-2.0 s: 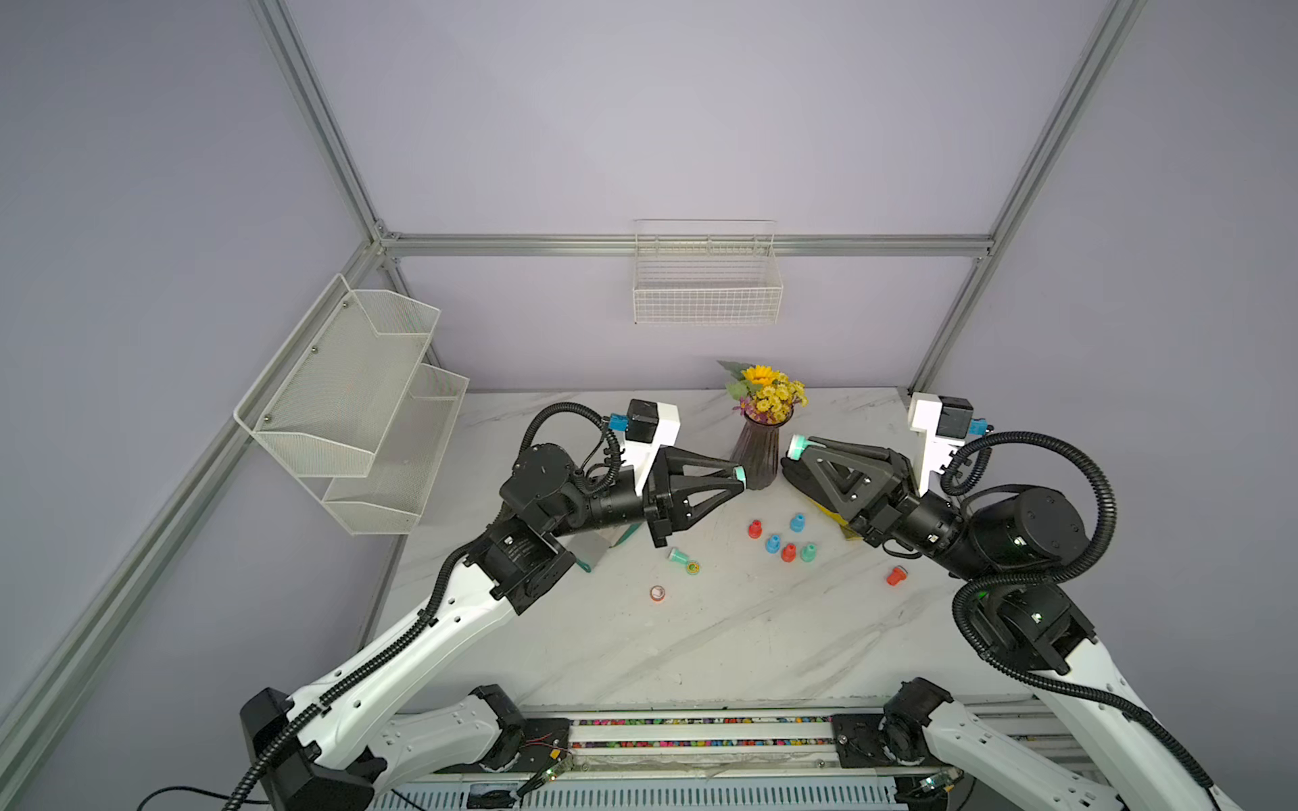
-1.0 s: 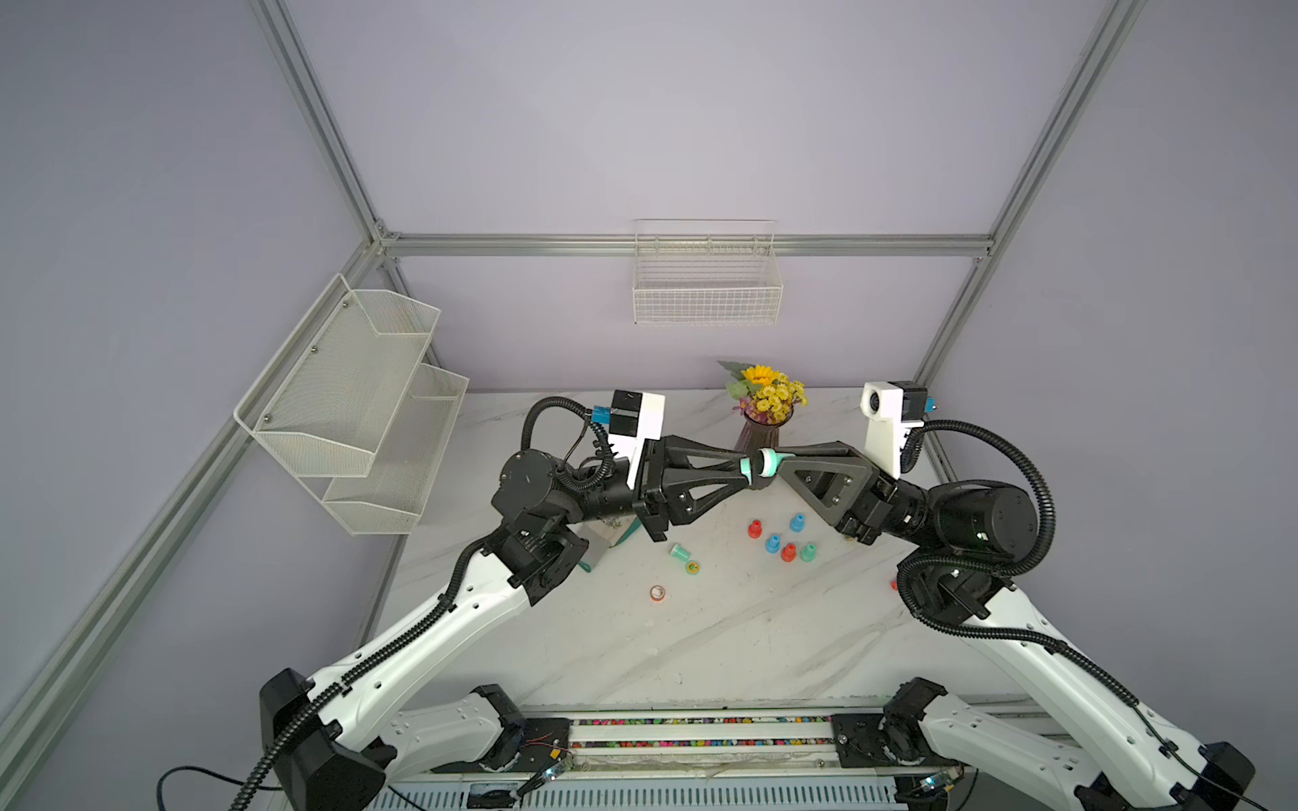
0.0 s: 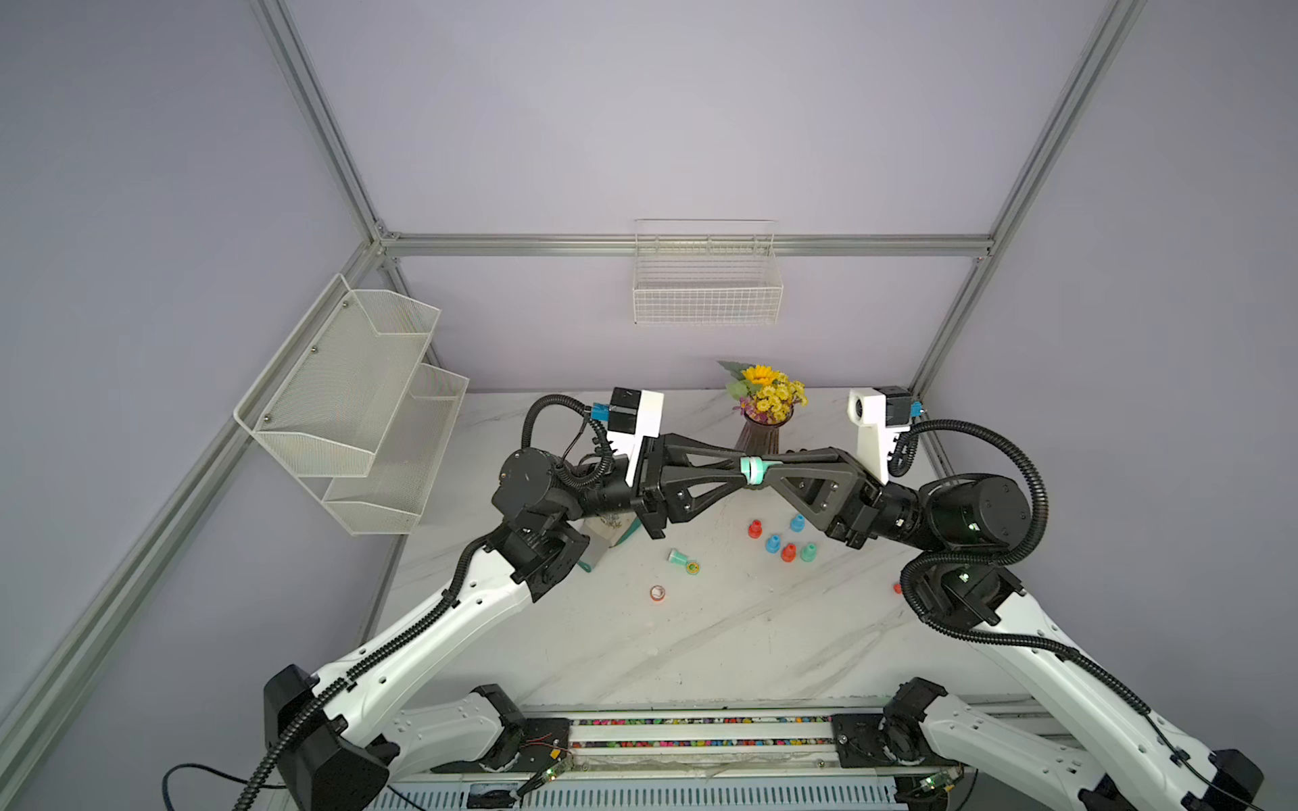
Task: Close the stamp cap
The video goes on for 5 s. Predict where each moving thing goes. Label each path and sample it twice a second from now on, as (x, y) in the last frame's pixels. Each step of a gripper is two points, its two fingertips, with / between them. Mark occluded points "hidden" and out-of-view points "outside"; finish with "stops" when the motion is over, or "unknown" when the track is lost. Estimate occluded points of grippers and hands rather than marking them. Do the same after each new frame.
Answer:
mint green stamp: (760, 470) (760, 465) (761, 455) (762, 442) (756, 448) (743, 470) hidden hidden hidden hidden hidden
mint green stamp cap: (746, 468) (749, 464) (751, 454) (752, 441) (746, 447) (735, 470) hidden hidden hidden hidden hidden
robot's left gripper: (744, 461)/(744, 478) (745, 459)/(745, 476) (748, 450)/(749, 466) (752, 437)/(753, 454) (747, 446)/(749, 463) (675, 457)/(700, 501) (608, 479)/(649, 501) (580, 496)/(620, 514) stops
robot's right gripper: (764, 471)/(759, 463) (761, 467)/(758, 460) (760, 457)/(758, 450) (758, 448)/(756, 440) (757, 456)/(755, 448) (745, 472)/(748, 467) (736, 506)/(745, 505) (724, 536)/(732, 534) (723, 528)/(732, 525) (715, 510)/(732, 506) (686, 544)/(697, 533)

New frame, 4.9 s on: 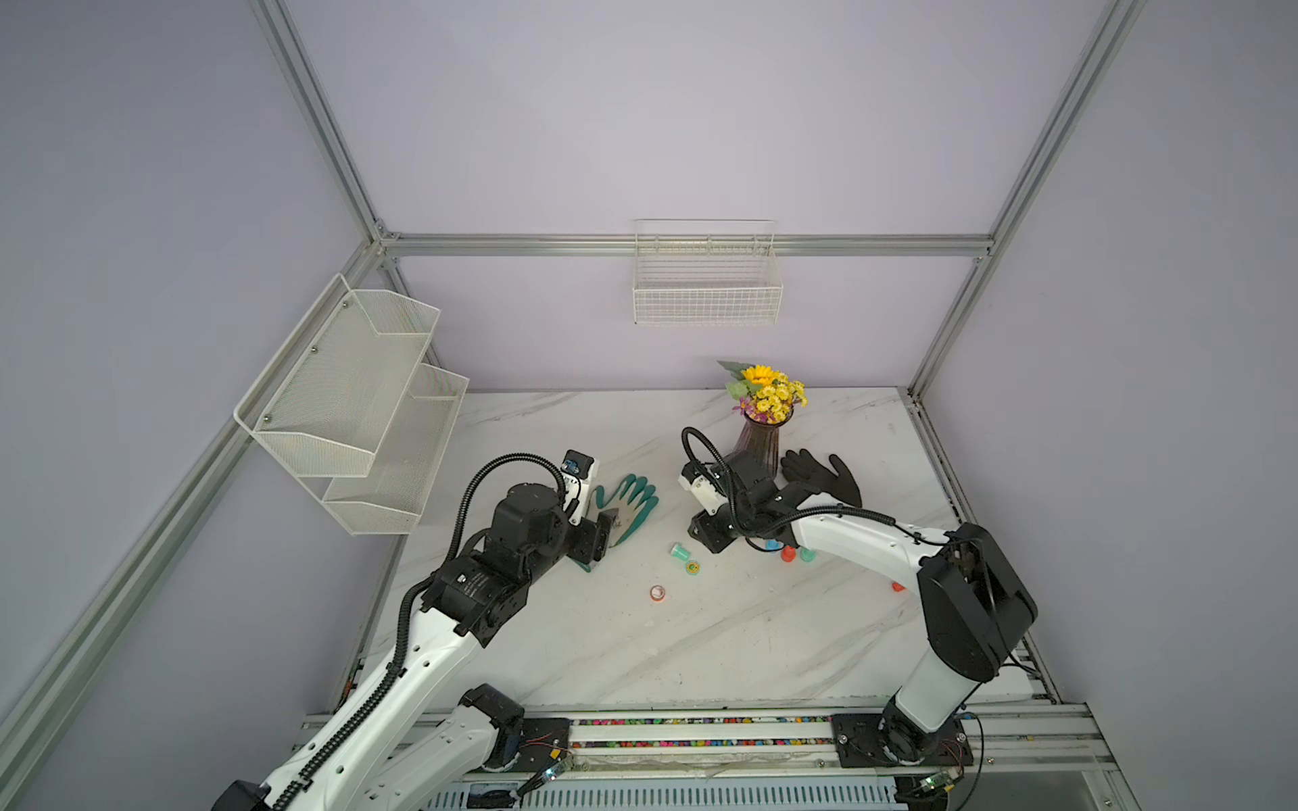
mint green stamp: (679, 551) (675, 553) (671, 555) hidden hidden hidden (712, 541) hidden hidden hidden hidden
robot's left gripper: (577, 494)/(616, 512) (575, 493)/(614, 511) (573, 493)/(613, 510) (573, 492)/(612, 508) (572, 492)/(612, 508) (596, 478)/(631, 487) (678, 503)/(708, 512) (691, 536)/(717, 540) (697, 537)/(718, 540) stops
robot's right gripper: (689, 534)/(701, 524) (677, 567)/(687, 556) (673, 568)/(684, 556) (660, 569)/(670, 557) (661, 562)/(667, 556) (677, 532)/(683, 524) (707, 551)/(711, 540) stops

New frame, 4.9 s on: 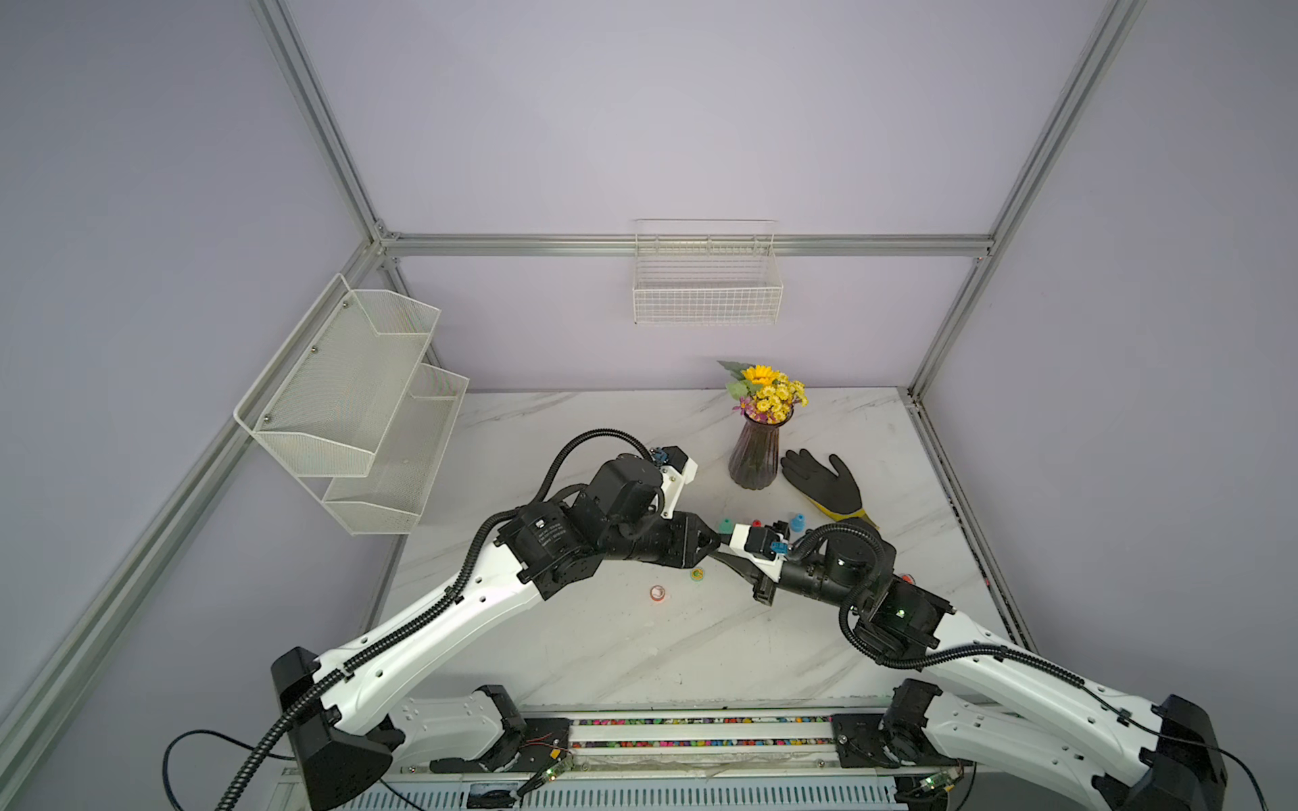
mint green stamp: hidden hidden (759, 504) (764, 500) (763, 496) (763, 491) (767, 478) (787, 483) (798, 489) (791, 497) (790, 498)
robot's left gripper: (704, 539)/(717, 540) (729, 500)/(740, 503) (753, 494)/(758, 497) (757, 492)/(760, 496) (755, 491)/(758, 495) (732, 485)/(747, 494) (658, 483)/(691, 490) (673, 543)/(701, 550) (689, 568)/(711, 575) stops
robot's right gripper: (706, 551)/(710, 539) (732, 534)/(743, 502) (748, 519)/(756, 486) (755, 509)/(759, 491) (752, 507)/(755, 489) (745, 509)/(748, 492) (760, 485)/(767, 473) (785, 482)/(795, 477) (793, 496)/(804, 493) (787, 501)/(798, 498) (785, 502)/(796, 499)

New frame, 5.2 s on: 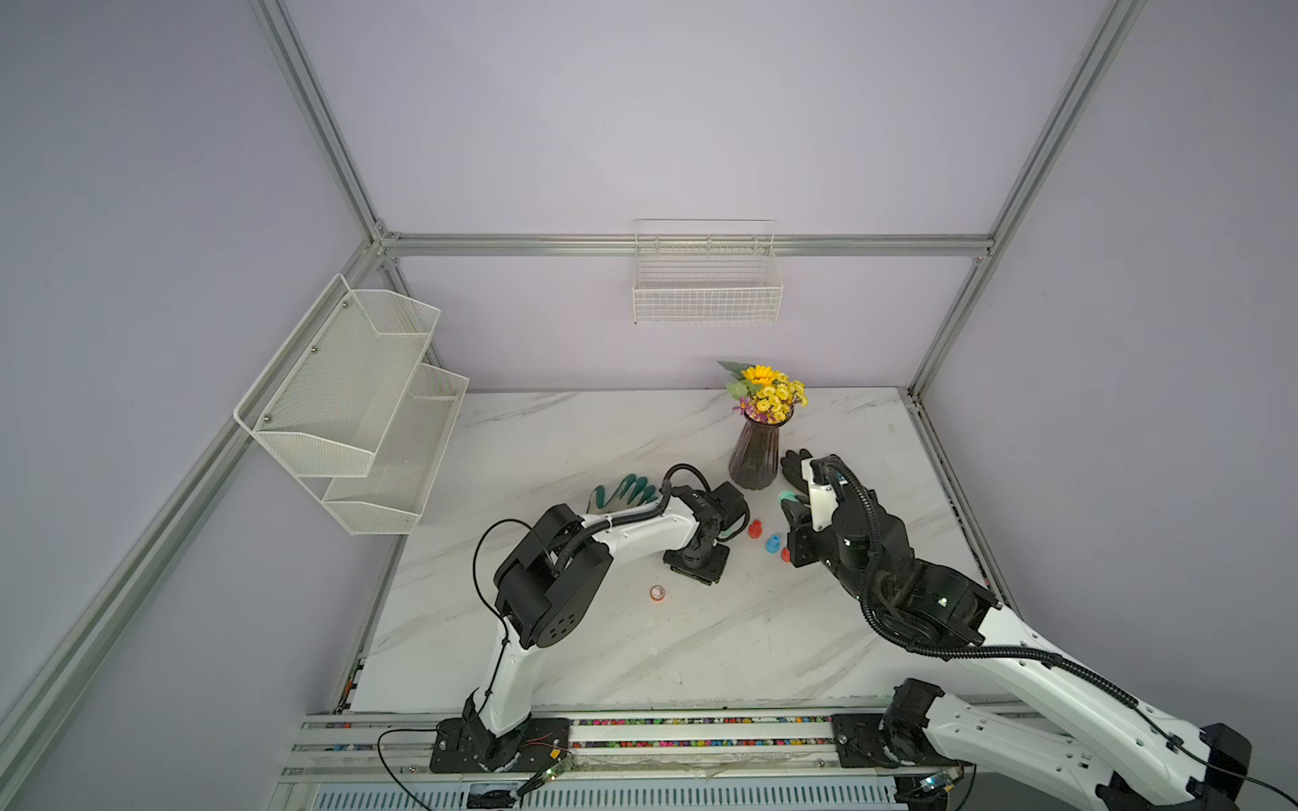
mint green stamp cap with yellow inside: hidden hidden hidden hidden (743, 502) (748, 517) (754, 518) (758, 514) (761, 512) (766, 517) (772, 516)
robot's left gripper: (690, 570)/(707, 577) (693, 570)/(705, 575) (700, 554)/(711, 559) (722, 503)/(733, 509) (739, 493)/(743, 509) (745, 507)/(745, 525) (752, 507)/(752, 524) (755, 507)/(754, 525) (758, 505)/(757, 522) (763, 509)/(762, 525) (769, 509)/(768, 525)
robot's right gripper: (785, 502)/(796, 499) (782, 501)/(793, 498) (784, 497)/(794, 494) (799, 477)/(809, 472) (785, 497)/(791, 483) (778, 515)/(780, 498) (776, 528)/(776, 510) stops

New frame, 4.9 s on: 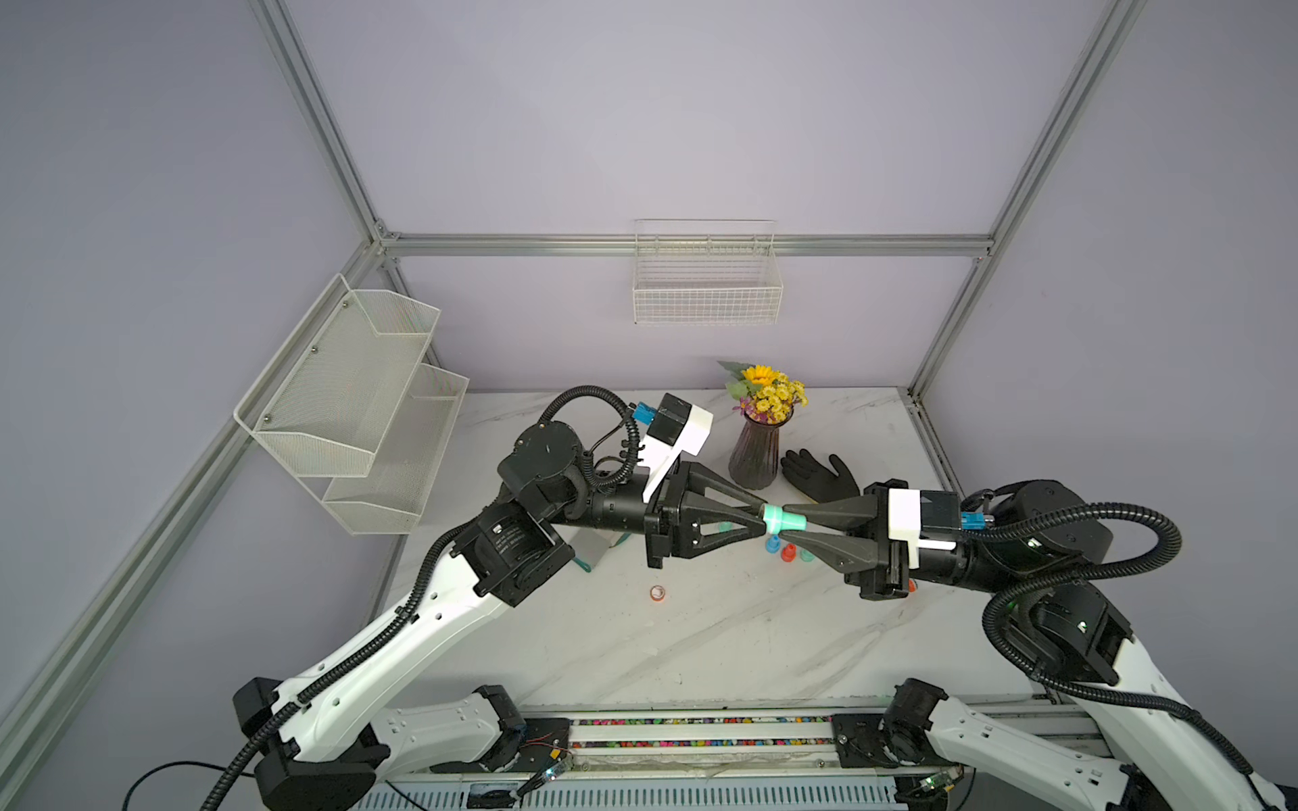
mint green stamp: (789, 521) (795, 507) (775, 520) (755, 533) hidden hidden hidden hidden hidden hidden (734, 556)
mint green stamp cap with yellow inside: (771, 519) (779, 505) (758, 519) (738, 533) hidden hidden hidden hidden hidden hidden (730, 558)
robot's left gripper: (767, 511)/(766, 526) (778, 500)/(778, 515) (772, 512)/(770, 529) (743, 513)/(749, 550) (653, 477)/(685, 517) (603, 478)/(640, 497) (598, 490)/(634, 507) stops
robot's right gripper: (775, 532)/(777, 514) (780, 519)/(783, 501) (774, 531)/(773, 513) (752, 542)/(752, 528) (744, 526)/(750, 517) (738, 553)/(747, 549) (744, 585)/(753, 582) (739, 588)/(747, 585) (729, 588)/(737, 585) (732, 560)/(740, 557) (731, 553)/(749, 546)

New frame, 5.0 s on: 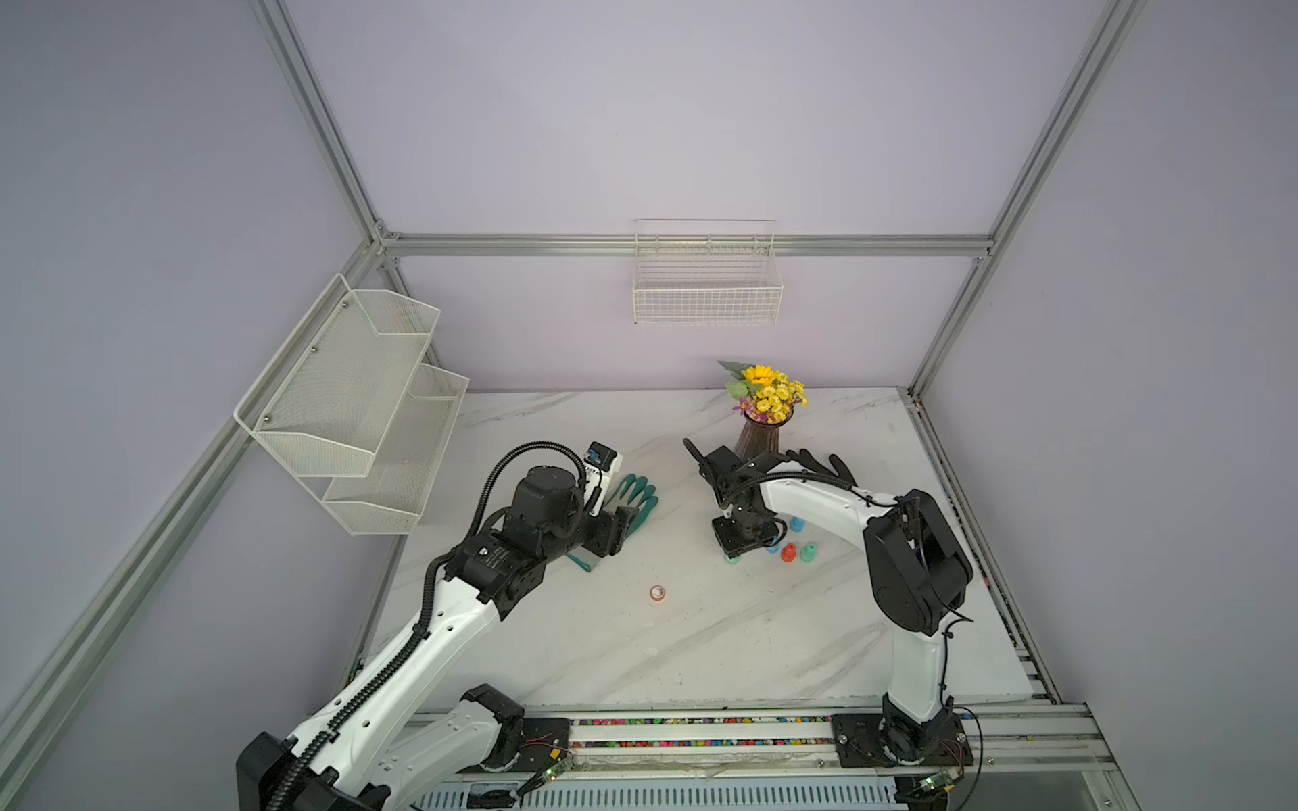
red stamp: hidden (894, 574) (894, 574) (894, 574) (894, 574) hidden hidden (830, 499) (771, 509) (749, 522) hidden
robot's left gripper: (603, 493)/(636, 512) (599, 495)/(633, 513) (596, 497)/(630, 515) (592, 498)/(627, 515) (589, 499)/(624, 516) (588, 499)/(623, 515) (588, 500)/(623, 515) (605, 496)/(637, 510) (672, 490)/(701, 500) (715, 512)/(744, 520) (732, 517)/(752, 521)
robot's right gripper: (731, 553)/(750, 546) (733, 533)/(753, 528) (800, 532)/(825, 534) (883, 552)/(908, 565) (885, 569)/(905, 581) (885, 574)/(897, 582) (885, 566)/(894, 572) (845, 507)/(853, 511) (757, 526)/(762, 518) (734, 533)/(736, 521) (734, 530)/(737, 518)

